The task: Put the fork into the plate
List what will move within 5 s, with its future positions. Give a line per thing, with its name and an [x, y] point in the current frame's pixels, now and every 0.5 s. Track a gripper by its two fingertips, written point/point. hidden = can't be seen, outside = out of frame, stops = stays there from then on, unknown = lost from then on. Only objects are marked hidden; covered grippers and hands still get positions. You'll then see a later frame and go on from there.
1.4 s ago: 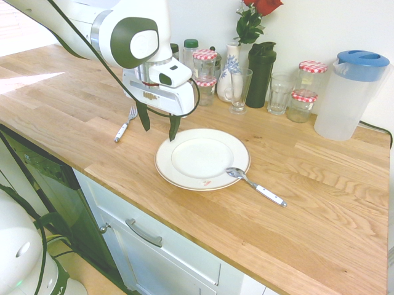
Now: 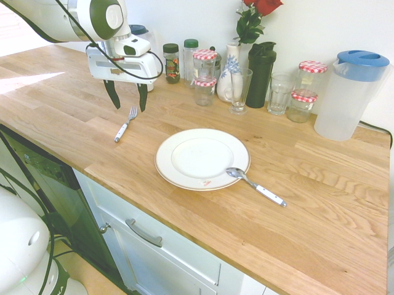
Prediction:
white-handled fork: [126, 124] [126, 124] [126, 124] [126, 124] [124, 125] [126, 122] [147, 122] [167, 139] [175, 152] [175, 158] [174, 160]
gripper: [142, 109]/[120, 106] [137, 125]/[115, 122] [134, 128]/[111, 126] [131, 130]/[111, 128] [123, 131]/[115, 130] [121, 129]/[121, 129] [137, 127]/[137, 127] [162, 147]/[162, 146] [170, 160]/[170, 159] [171, 166]/[170, 165] [169, 169]/[169, 168]

